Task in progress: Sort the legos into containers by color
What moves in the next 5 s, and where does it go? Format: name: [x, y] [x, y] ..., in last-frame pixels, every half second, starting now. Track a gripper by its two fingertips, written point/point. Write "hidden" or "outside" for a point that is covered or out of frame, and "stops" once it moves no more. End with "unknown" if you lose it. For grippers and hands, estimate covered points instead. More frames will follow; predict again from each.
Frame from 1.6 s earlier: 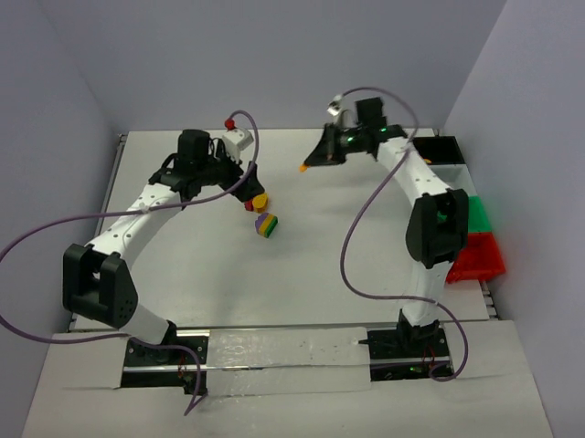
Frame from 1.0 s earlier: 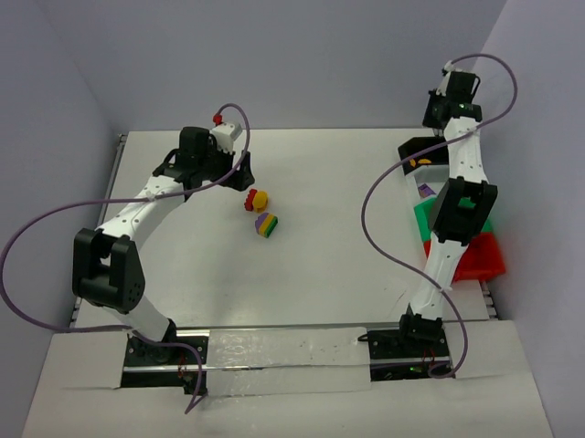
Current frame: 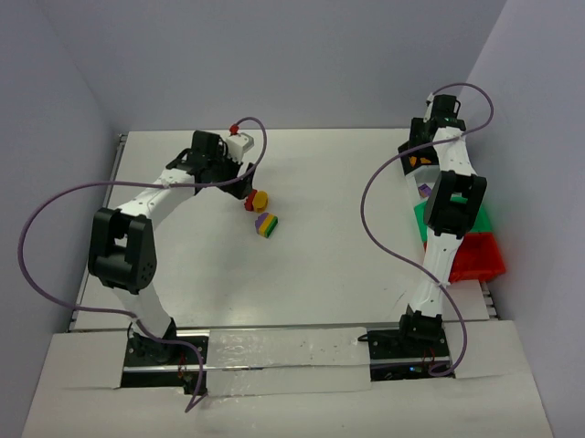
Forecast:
flat red lego: [250, 200] [250, 200] [250, 200] [250, 200] [259, 190] [263, 204] [271, 212] [272, 211] [272, 209] [287, 190] [296, 161]
yellow oval lego: [260, 201] [260, 201] [260, 201] [260, 201] [267, 195] [268, 212] [271, 221] [273, 221] [274, 219] [287, 200] [294, 173]
robot's left gripper: [231, 178]/[252, 191] [237, 187]/[259, 196] [248, 196]/[272, 203] [245, 198]/[264, 203] [258, 191]/[272, 202] [266, 198]/[267, 221] [272, 211]/[268, 234] [275, 207]/[273, 230] [275, 207]/[274, 230] [260, 182]/[270, 207] [262, 171]/[271, 171]
robot's right gripper: [411, 151]/[430, 153] [394, 132]/[418, 135] [371, 135]/[397, 139] [361, 136]/[385, 140] [343, 149]/[362, 155] [304, 186]/[316, 193] [280, 201]/[290, 208] [271, 204]/[279, 210] [271, 205]/[275, 209] [287, 191]/[291, 195] [300, 150]/[304, 153]

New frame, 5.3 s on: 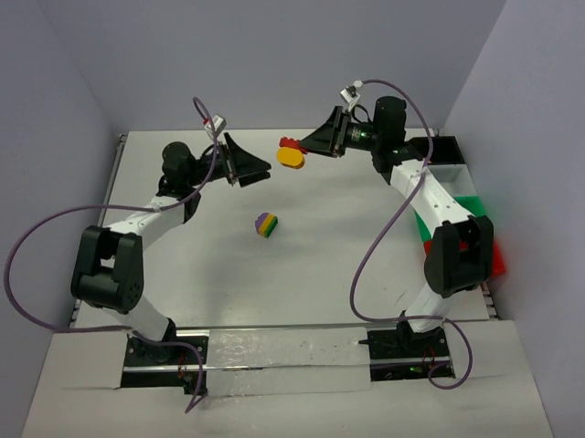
flat red lego: [293, 145] [284, 145] [280, 149] [280, 150] [289, 141] [376, 178] hidden hidden [444, 264] [444, 264] hidden
yellow oval lego: [291, 158] [282, 156] [278, 161] [278, 173] [282, 189] [270, 178] [258, 175] [259, 179] [265, 181] [272, 203] [271, 206]
robot's left gripper: [270, 173]/[270, 164] [271, 161]/[265, 155] [273, 164]/[269, 157] [275, 167]/[273, 163] [281, 187]/[281, 183] [266, 167]/[271, 168] [251, 170]/[259, 172] [249, 172]/[256, 174] [257, 175]/[263, 177] [273, 196]/[273, 196] [270, 201]/[267, 202]
robot's right gripper: [298, 144]/[301, 147] [291, 143]/[292, 146] [285, 147]/[287, 149] [282, 153]/[285, 156] [292, 139]/[294, 142] [384, 163]/[392, 164] [458, 241]/[471, 239] [474, 253]/[488, 252] [450, 226]/[484, 221] [315, 211]/[331, 191] [287, 213]/[291, 206]

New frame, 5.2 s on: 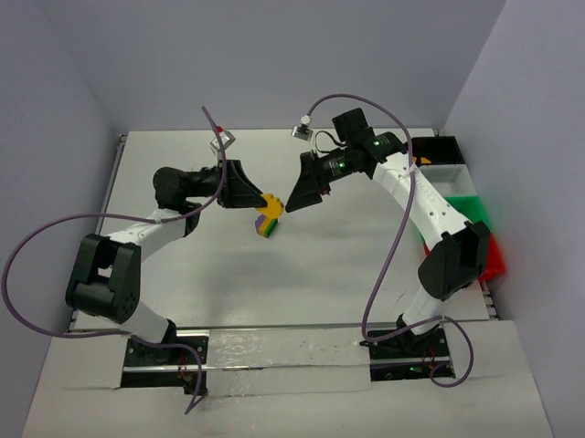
yellow oval lego: [270, 205] [270, 204] [270, 203] [363, 171] [413, 149] [426, 144] [435, 154] [440, 156] stops
robot's left gripper: [270, 200]/[267, 201] [271, 198]/[268, 201] [272, 195]/[268, 201] [216, 143]/[239, 148] [181, 148]/[211, 145] [184, 155]/[212, 151] [193, 160]/[220, 161] [205, 172]/[230, 176] [228, 188]/[244, 206] [255, 198]/[247, 223] [271, 212]/[259, 234]
robot's right gripper: [285, 209]/[287, 203] [274, 206]/[277, 202] [271, 208]/[274, 204] [354, 176]/[362, 173] [414, 139]/[424, 141] [424, 137]/[434, 140] [428, 143]/[444, 152] [412, 139]/[435, 150] [331, 162]/[357, 159] [346, 177]/[371, 176] [349, 180]/[374, 179]

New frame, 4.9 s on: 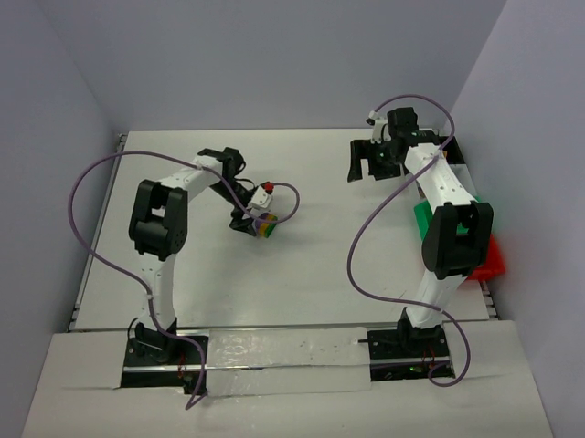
flat green lego: [271, 227] [271, 227] [271, 228] [273, 217] [284, 207] [294, 207] [297, 209] [308, 205] [358, 191] [423, 194] [452, 207]
yellow rectangular lego: [266, 224] [266, 224] [266, 225] [268, 217] [279, 208] [288, 209] [291, 211] [289, 211] [286, 211] [286, 206] [286, 202]
robot's left gripper: [269, 213]/[257, 236] [270, 215]/[258, 237] [270, 217]/[259, 239] [269, 217]/[263, 235] [283, 196]/[285, 217] [287, 202]/[290, 223] [288, 204]/[291, 225] [290, 201]/[294, 222] [282, 201]/[285, 222] [282, 199]/[287, 219] [283, 196]/[289, 216]
robot's right gripper: [350, 180]/[375, 178] [349, 181]/[374, 180] [344, 187]/[368, 187] [342, 192]/[363, 197] [309, 205]/[324, 209] [296, 205]/[306, 211] [293, 209]/[297, 213] [300, 206]/[302, 210] [344, 193]/[349, 197] [438, 193]/[448, 196] [449, 214]/[459, 217]

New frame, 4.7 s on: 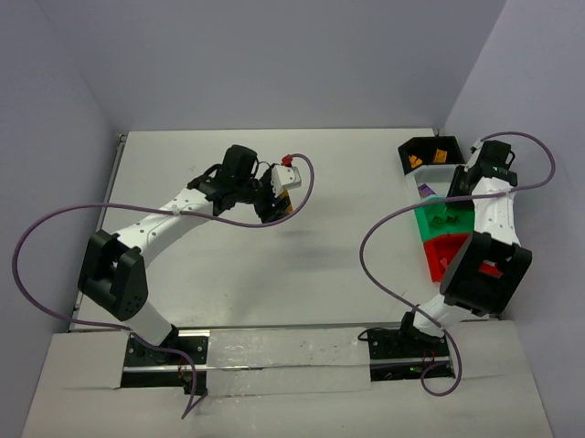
yellow rectangular lego: [286, 202] [286, 202] [285, 200] [289, 212] [296, 214] [300, 217] [302, 217] [302, 215] [293, 213] stops
purple rounded lego: hidden hidden hidden hidden hidden hidden hidden [294, 216] [285, 215] [280, 217] [280, 217]
robot's left gripper: [283, 196]/[289, 216] [283, 196]/[289, 216] [282, 195]/[288, 214] [286, 206]/[290, 225] [293, 210]/[297, 230] [299, 210]/[303, 231] [298, 208]/[304, 232] [263, 189]/[272, 205] [273, 209]/[273, 213] [278, 209]/[280, 213] [283, 216]/[283, 219]
robot's right gripper: [448, 204]/[459, 208] [448, 215]/[458, 219] [446, 197]/[468, 205] [351, 189]/[369, 193] [310, 208]/[319, 215] [298, 210]/[305, 217] [299, 213]/[302, 216] [301, 210]/[303, 212] [291, 205]/[292, 204] [284, 211]/[285, 209] [286, 211]/[286, 208]

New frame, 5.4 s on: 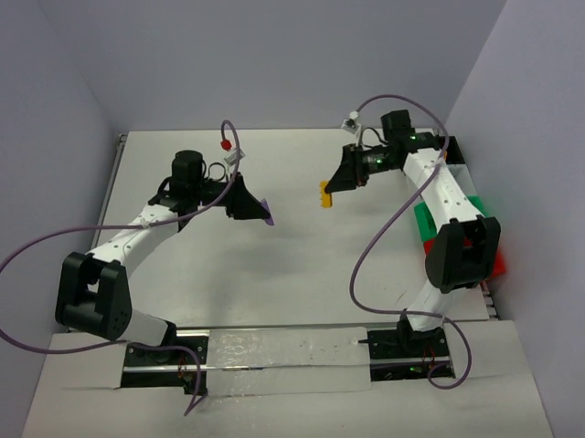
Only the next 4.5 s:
yellow rectangular lego: [325, 193] [390, 170] [419, 153] [427, 152] stops
purple rounded lego: [266, 213] [264, 172] [266, 170] [266, 168] [269, 171] [264, 182] [254, 173] [251, 168] stops
robot's left gripper: [268, 211]/[270, 214] [264, 171]/[269, 176] [265, 170]/[271, 174] [265, 167]/[271, 171] [270, 169]/[275, 172] [264, 183]/[266, 179] [254, 177]/[253, 169] [259, 174]/[256, 164] stops
robot's right gripper: [324, 190]/[327, 188] [387, 166]/[395, 166] [418, 141]/[428, 142] [428, 135]/[443, 137] [394, 134]/[420, 139] [294, 172]/[313, 158] [269, 183]/[289, 167] [250, 178]/[268, 164] [251, 174]/[261, 165] [251, 175]/[258, 169]

